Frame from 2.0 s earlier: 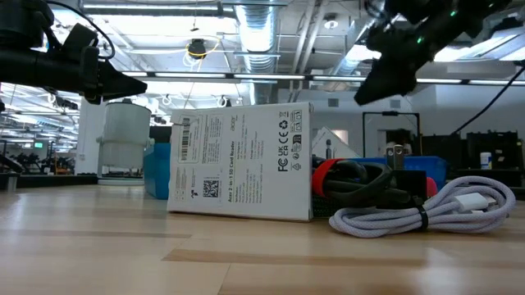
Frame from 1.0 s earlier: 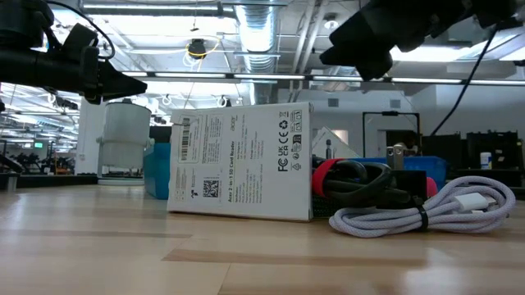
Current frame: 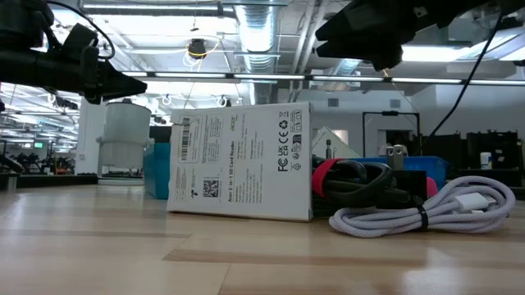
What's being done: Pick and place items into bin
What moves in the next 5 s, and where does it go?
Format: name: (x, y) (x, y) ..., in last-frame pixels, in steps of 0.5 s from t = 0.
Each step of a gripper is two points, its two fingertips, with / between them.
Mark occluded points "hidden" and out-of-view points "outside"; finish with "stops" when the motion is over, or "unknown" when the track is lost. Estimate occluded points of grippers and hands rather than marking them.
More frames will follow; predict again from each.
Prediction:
robot's right gripper: (317, 37)/(317, 51) (321, 34)/(324, 50) (331, 31)/(334, 48) (333, 52)/(333, 70) (345, 27)/(340, 52) (343, 37)/(339, 60) (328, 82)/(328, 97) (322, 87)/(322, 100) (319, 81)/(320, 95) (314, 81)/(314, 93) (309, 81)/(310, 99)

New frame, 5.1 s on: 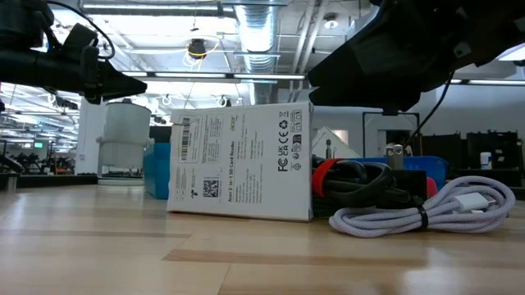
white card reader box: (240, 161) (240, 161) (240, 161) (240, 161) (240, 161) (242, 162) (237, 158) (230, 149) (222, 125) (236, 66) (281, 26)
robot's right gripper: (309, 80)/(310, 99) (310, 74)/(309, 95) (291, 94)/(295, 110) (289, 102)/(293, 116) (287, 107)/(290, 118) (286, 118)/(289, 126) (285, 121)/(287, 123) (278, 104)/(279, 107) (269, 101)/(271, 104) (272, 29)/(274, 33) outside

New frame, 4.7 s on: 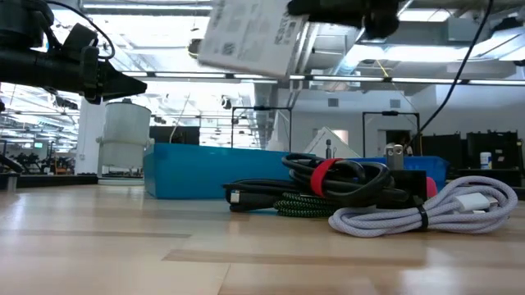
white card reader box: (253, 29) (299, 23) (312, 79) (319, 109) (323, 126) (324, 133) (326, 140) (326, 140) (325, 148) (326, 152) (327, 154)
robot's right gripper: (290, 11)/(291, 15) (324, 3)/(327, 4) (328, 59)/(330, 59) (332, 89)/(335, 89) (337, 113)/(340, 113) (341, 123)/(344, 123) (340, 124)/(343, 124) (340, 124)/(343, 124) (339, 125)/(344, 125) (338, 126)/(343, 126) (336, 122)/(340, 122)

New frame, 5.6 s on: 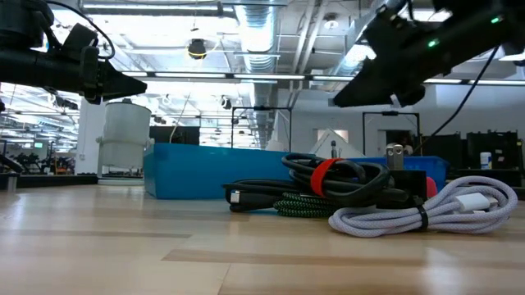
robot's right gripper: (334, 102)/(337, 104) (350, 106)/(350, 109) (339, 105)/(340, 108) (350, 104)/(348, 112) (374, 126)/(366, 140) (388, 92)/(378, 113) (419, 101)/(408, 120) (430, 118)/(417, 132) (417, 124)/(410, 140) (405, 55)/(386, 77) (391, 65)/(362, 72)

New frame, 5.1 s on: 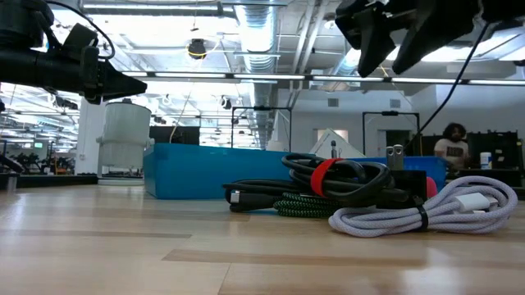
robot's right gripper: (393, 70)/(363, 74) (425, 91)/(390, 92) (467, 91)/(419, 90) (453, 117)/(411, 111) (430, 161)/(390, 153) (422, 162)/(382, 154) (435, 168)/(393, 162) (437, 168)/(394, 161) (434, 168)/(390, 160) (437, 168)/(392, 161) (436, 191)/(392, 185)

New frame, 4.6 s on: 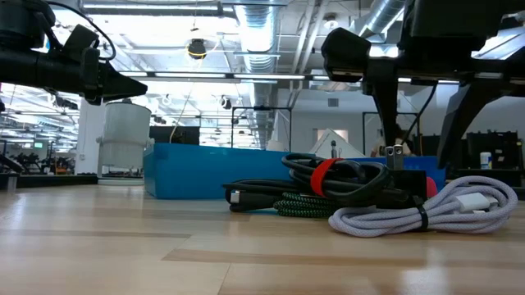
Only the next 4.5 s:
robot's right gripper: (437, 168)/(392, 161) (432, 191)/(389, 185) (429, 191)/(392, 187) (430, 190)/(396, 186) (431, 167)/(400, 164) (425, 157)/(406, 156) (426, 161)/(386, 157) (423, 175)/(375, 170) (415, 175)/(371, 171) (414, 196)/(371, 194)

